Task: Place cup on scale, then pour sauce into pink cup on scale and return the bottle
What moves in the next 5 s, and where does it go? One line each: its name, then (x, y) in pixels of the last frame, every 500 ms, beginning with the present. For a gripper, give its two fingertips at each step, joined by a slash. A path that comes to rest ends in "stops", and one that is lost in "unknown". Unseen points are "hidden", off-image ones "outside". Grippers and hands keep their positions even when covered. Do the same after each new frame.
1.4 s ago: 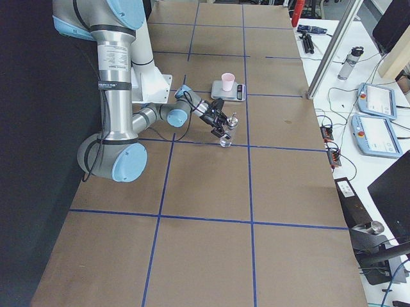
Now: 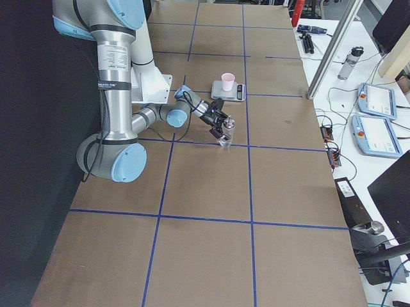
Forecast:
robot's right gripper: (232, 128)/(228, 139) (231, 127)/(228, 139) (225, 129)/(222, 140) (216, 127)/(213, 139) (207, 121)/(204, 134) (208, 118)/(205, 130) (213, 123)/(212, 135) (216, 136)/(217, 149) (217, 157)/(221, 175) (209, 177)/(215, 198) (201, 188)/(206, 210)

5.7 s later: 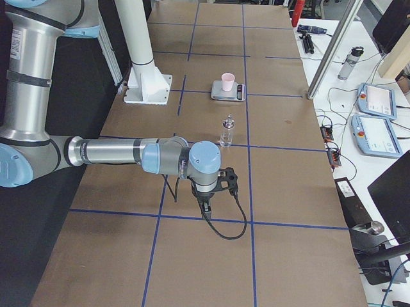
robot's right gripper: (201, 192)/(205, 214) (201, 194)/(204, 217) (202, 194)/(203, 217) (207, 193)/(208, 216) (222, 194)/(223, 217) (234, 192)/(235, 215) (239, 192)/(241, 215) stops

